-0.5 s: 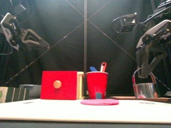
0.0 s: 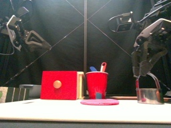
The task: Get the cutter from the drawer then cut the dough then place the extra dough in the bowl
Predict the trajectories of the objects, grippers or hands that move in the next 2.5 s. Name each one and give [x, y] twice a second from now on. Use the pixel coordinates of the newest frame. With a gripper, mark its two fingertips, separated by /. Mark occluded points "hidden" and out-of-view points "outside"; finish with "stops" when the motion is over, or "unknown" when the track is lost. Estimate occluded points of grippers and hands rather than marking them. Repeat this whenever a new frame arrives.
left gripper: [51, 48]/[50, 49] [65, 54]/[64, 55] [74, 68]/[72, 69] [78, 73]/[75, 74] [82, 75]/[78, 75] [83, 77]/[79, 76]
right gripper: [143, 76]/[136, 77] [96, 62]/[93, 61] [57, 75]/[54, 73] [53, 81]/[51, 80] [55, 89]/[54, 86] [56, 89]/[56, 86]

